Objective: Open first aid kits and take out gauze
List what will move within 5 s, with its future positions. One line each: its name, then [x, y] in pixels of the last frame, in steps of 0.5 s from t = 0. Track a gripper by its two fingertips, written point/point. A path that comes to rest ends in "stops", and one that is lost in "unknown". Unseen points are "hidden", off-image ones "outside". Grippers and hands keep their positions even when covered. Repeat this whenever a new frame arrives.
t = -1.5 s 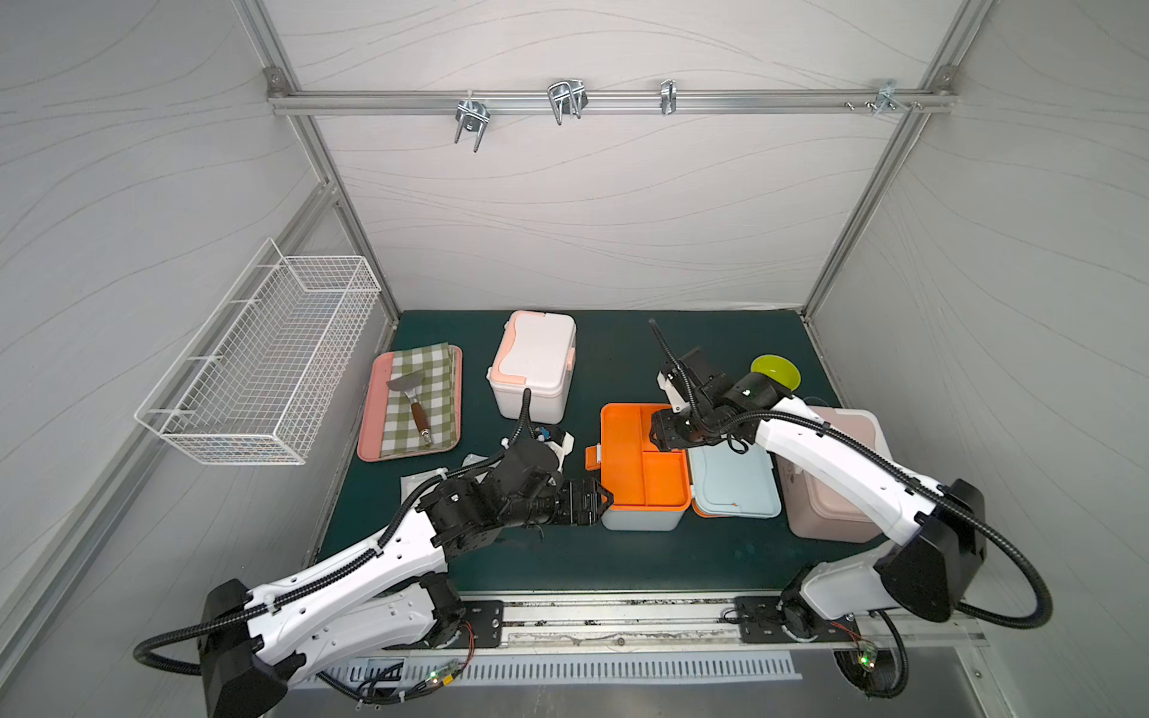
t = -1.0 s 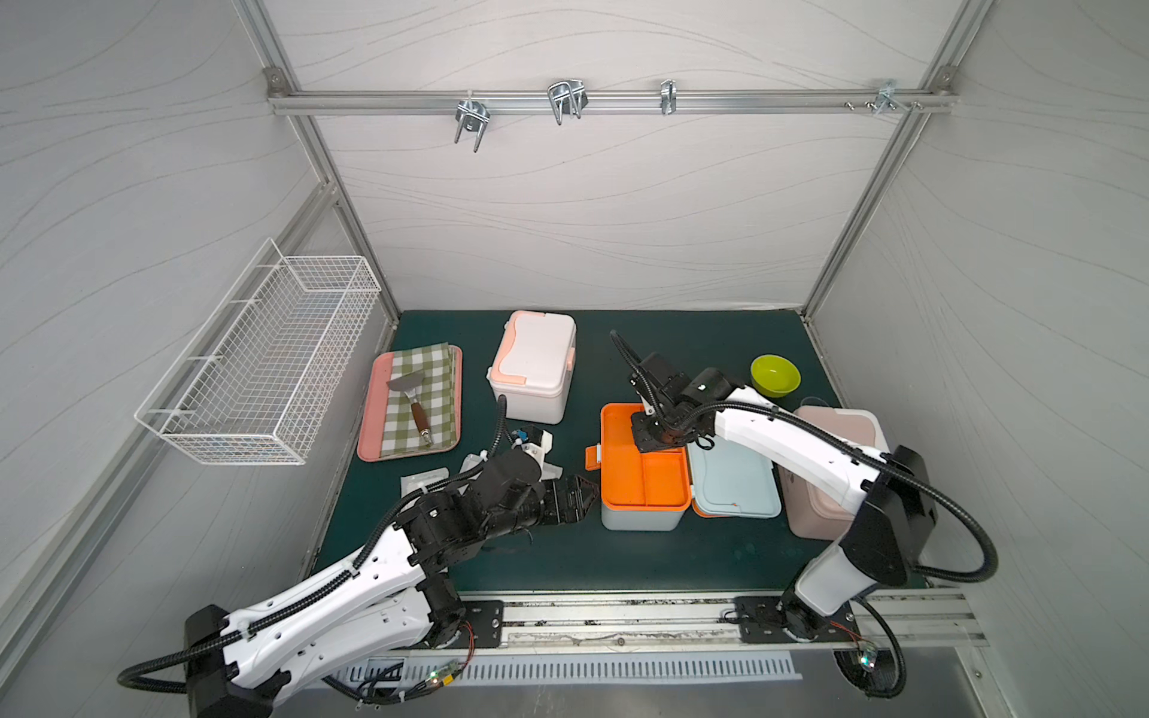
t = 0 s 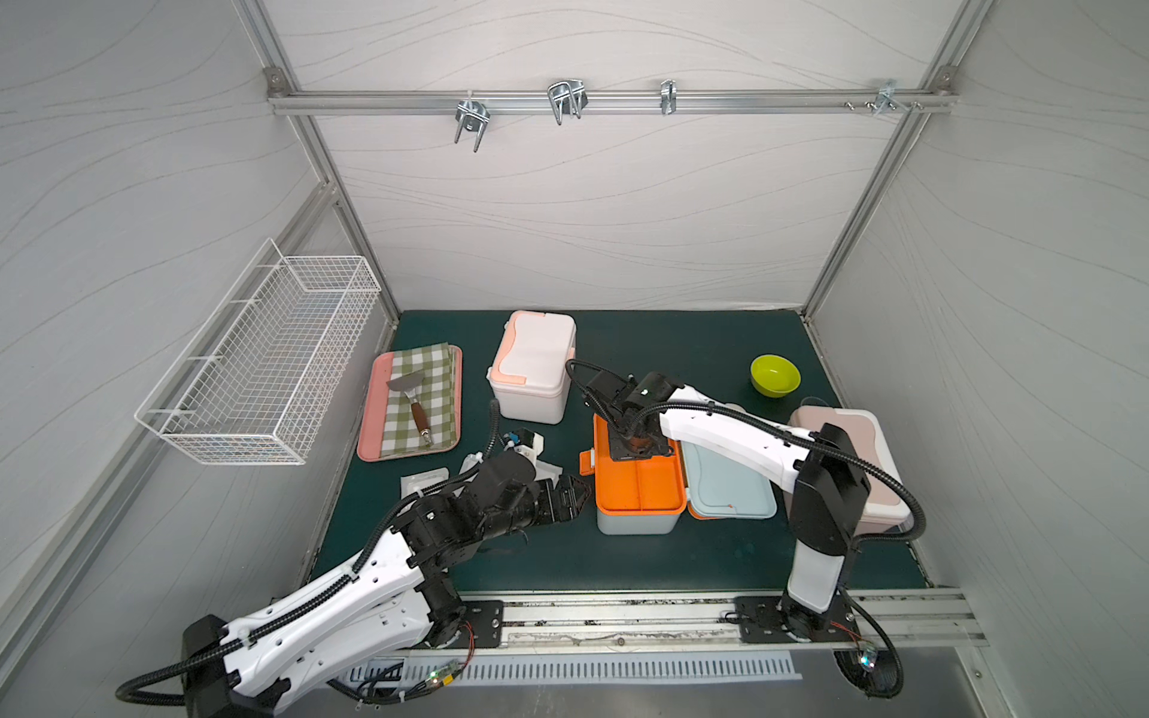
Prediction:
orange divided tray: [639, 461] [642, 457] [644, 452] [705, 431] [765, 410] [707, 419] [659, 444] [646, 457] [642, 461] stops
left gripper: [591, 485]/[583, 512] [585, 484]/[578, 512] [580, 483]/[573, 512] [537, 467]/[531, 504] [493, 450]/[490, 497] [549, 449]/[546, 482] [575, 454]/[572, 479] [568, 457]/[564, 481] [564, 458]/[560, 484] stops
right gripper: [618, 447]/[632, 454] [619, 442]/[631, 449] [619, 436]/[630, 443] [690, 419]/[696, 446] [761, 402]/[762, 448] [703, 405]/[705, 436] [646, 422]/[650, 439] [626, 433]/[633, 447] [619, 440]/[630, 451] stops

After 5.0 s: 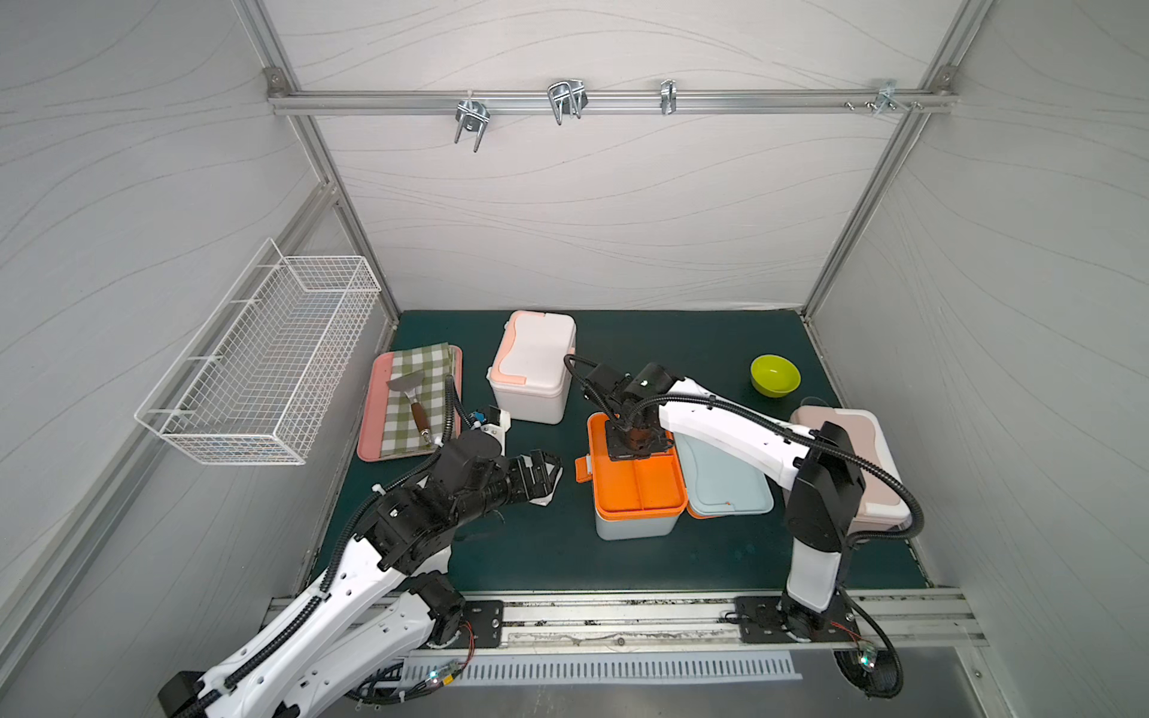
left gripper: [558, 460]/[553, 486] [559, 461]/[554, 487] [560, 463]/[554, 488] [560, 463]/[555, 488] [571, 462]/[565, 488] [611, 455]/[606, 482] [652, 447]/[648, 473] [666, 451]/[662, 476] [677, 454]/[673, 477] stops
right gripper: [614, 447]/[628, 454] [615, 447]/[629, 454] [615, 447]/[630, 454] [614, 447]/[629, 455] [611, 439]/[623, 454] [651, 422]/[651, 446] [714, 419]/[713, 440] [718, 429]/[728, 449] [721, 434]/[740, 453] [720, 416]/[742, 437] [713, 408]/[737, 431]

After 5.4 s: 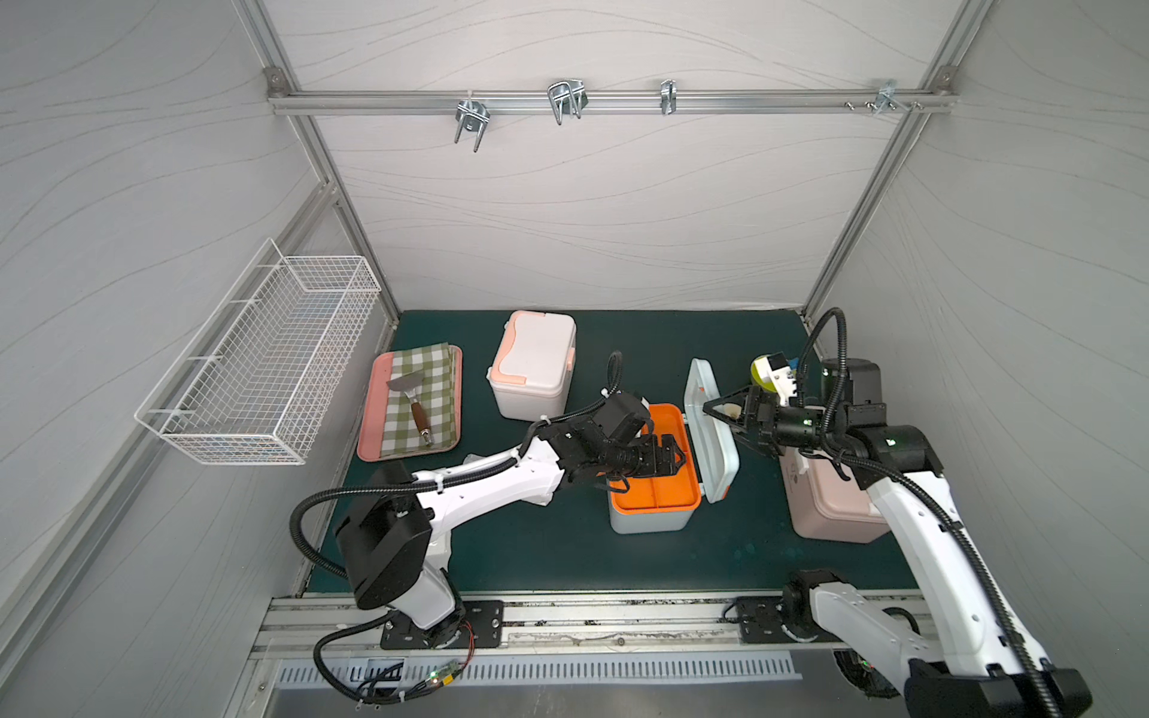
left gripper: [682, 447]/[680, 468] [607, 436]/[603, 460] [577, 440]/[571, 464] [591, 441]/[583, 462] [612, 439]/[598, 464] [627, 438]/[608, 462] [623, 433]/[604, 460] [619, 434]/[600, 462] [614, 433]/[596, 464] [608, 435]/[590, 465] [595, 443]/[582, 465]
right gripper: [704, 406]/[729, 431] [663, 425]/[688, 445] [628, 451]/[654, 465] [639, 445]/[660, 464] [637, 445]/[650, 468] stops

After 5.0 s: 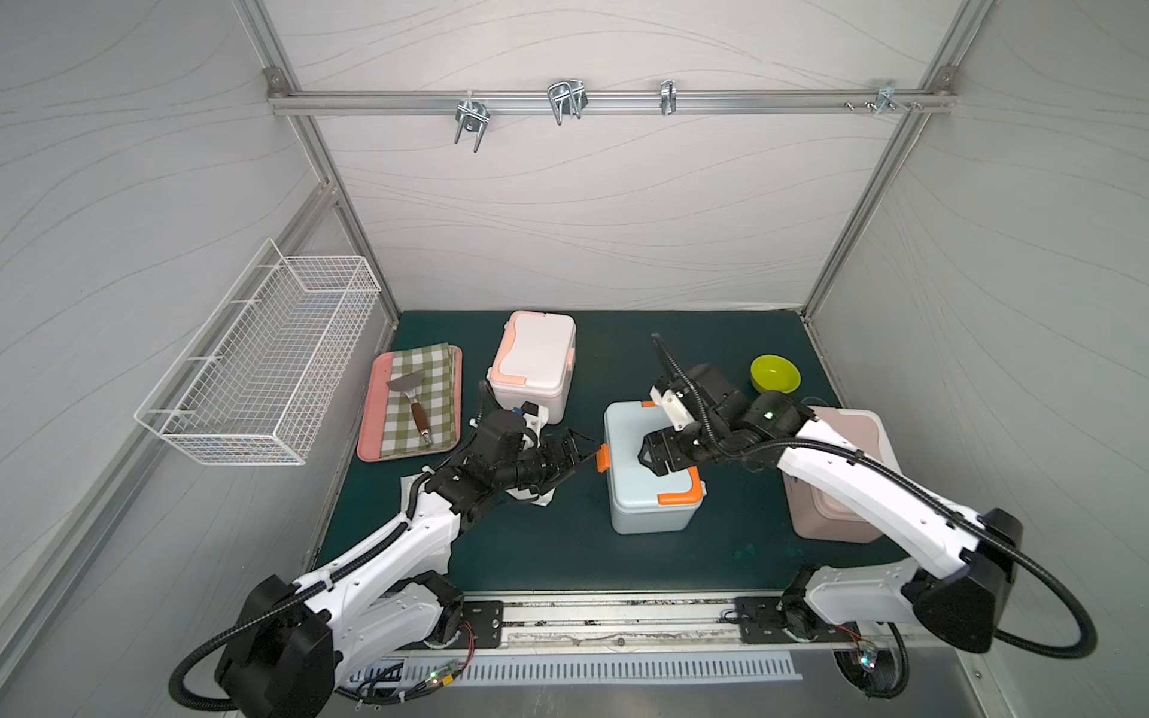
light blue first aid box with orange handle: [653, 467] [654, 467] [655, 467] [656, 466] [657, 465] [657, 463] [655, 460] [661, 416] [675, 376] [691, 358] [695, 354]
left gripper: [594, 443]/[582, 465] [625, 445]/[618, 463] [637, 445]/[634, 463] [642, 443]/[638, 461] [632, 445]/[626, 465] [600, 451]/[592, 479] [568, 457]/[557, 494] [570, 461]/[560, 496] [572, 464]/[563, 497] [577, 462]/[570, 494] [576, 440]/[571, 470]
right gripper: [639, 451]/[653, 472] [677, 448]/[690, 465] [673, 463]/[691, 477] [673, 461]/[691, 476] [670, 475]/[691, 495] [650, 504]/[673, 528] [616, 521]/[633, 545] [625, 457]/[635, 479] [645, 398]/[652, 418] [667, 369]/[668, 389] [669, 363]/[670, 382]

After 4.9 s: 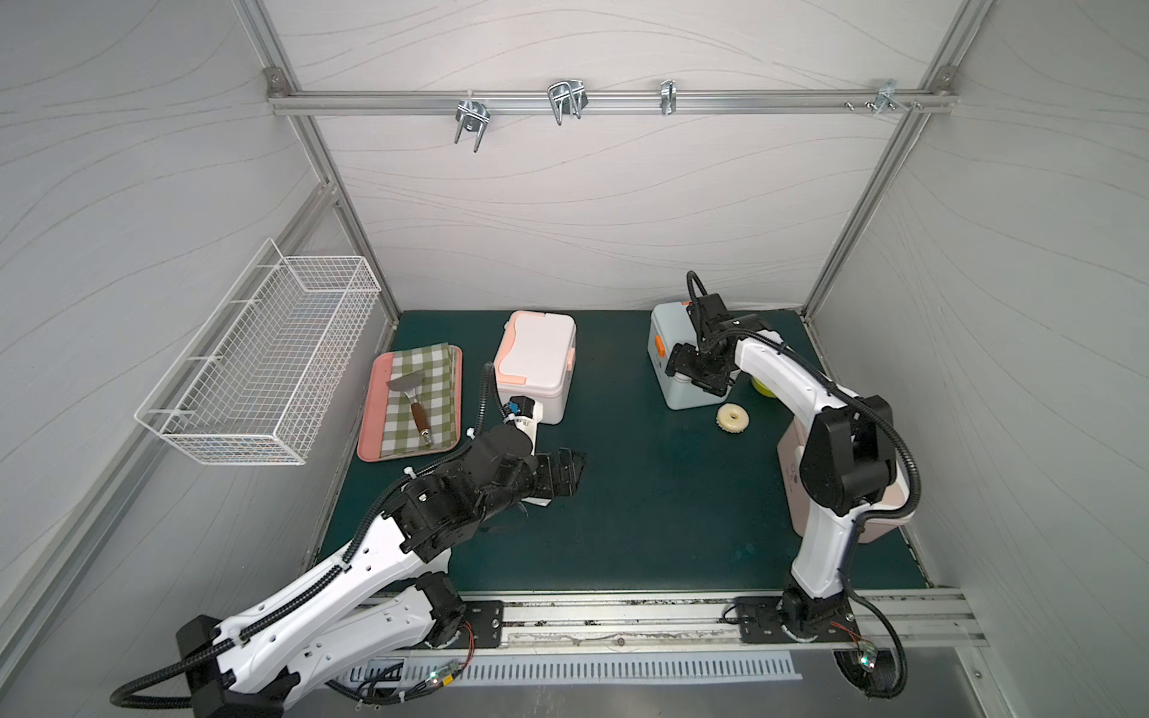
white first aid box with peach handle: [533, 366] [533, 366] [534, 366] [538, 366] [571, 368] [610, 370] [605, 373] [610, 397] [619, 434] [622, 437] [638, 458]
left gripper: [585, 458]/[578, 488] [549, 393]/[550, 421] [522, 339]/[529, 365] [531, 327]/[537, 348] [560, 335]/[564, 356] [592, 348]/[596, 370] [591, 343]/[598, 363] [605, 382]/[610, 402] [606, 406]/[611, 425] [603, 375]/[611, 393] [639, 400]/[644, 420]
right gripper: [670, 357]/[670, 377] [667, 377]/[671, 397] [663, 392]/[671, 412] [657, 388]/[671, 407] [651, 374]/[669, 391] [646, 357]/[666, 372] [628, 370]/[648, 381] [628, 415]/[648, 422] [639, 442]/[661, 450] [641, 408]/[662, 419] [653, 455]/[674, 464]

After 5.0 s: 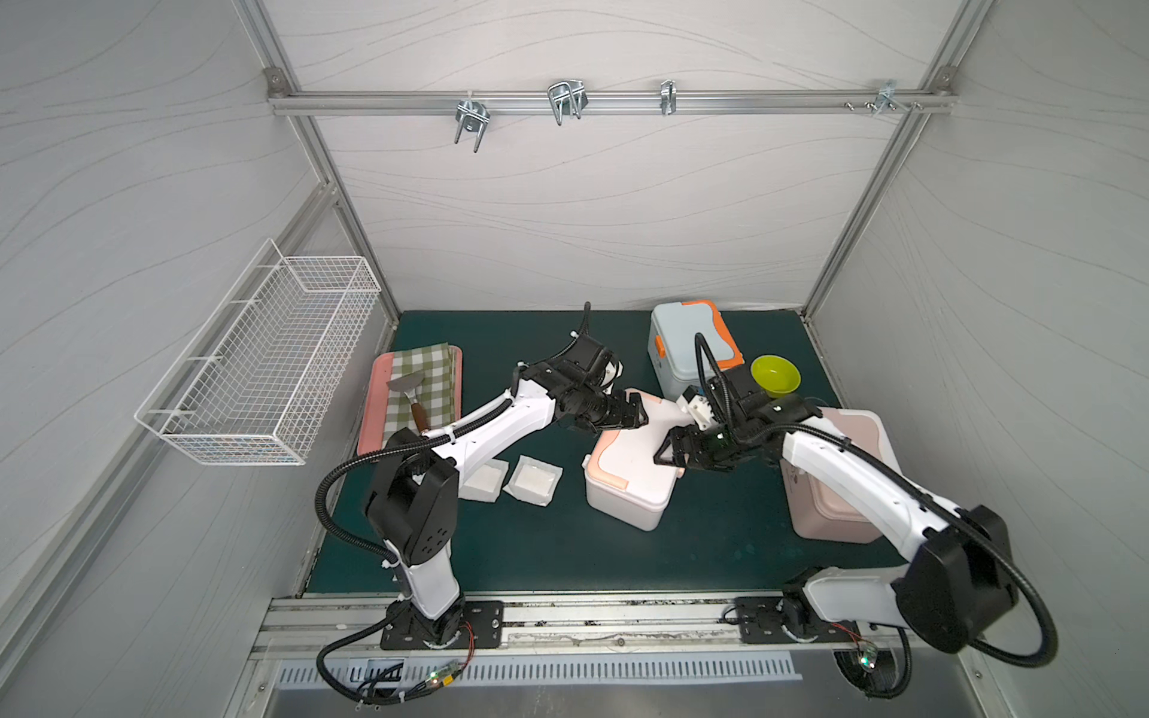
white first aid box with peach handle: [639, 460] [652, 468] [646, 468] [652, 461] [655, 461] [657, 459] [652, 459] [648, 458] [649, 460] [658, 471] [663, 476]
left gripper: [641, 402]/[646, 422] [637, 391]/[644, 411] [659, 379]/[663, 400] [636, 372]/[642, 392] [622, 454]/[626, 477] [634, 453]/[638, 475] [614, 442]/[617, 462] [594, 431]/[596, 449] [606, 418]/[610, 434] [637, 404]/[644, 421] [615, 410]/[618, 430]
right gripper: [653, 458]/[675, 467] [666, 481]/[688, 494] [634, 503]/[657, 515] [678, 450]/[697, 470] [689, 400]/[707, 419] [684, 420]/[703, 432] [679, 415]/[698, 430] [675, 411]/[693, 428] [667, 421]/[689, 436] [671, 443]/[695, 457] [674, 451]/[697, 465]

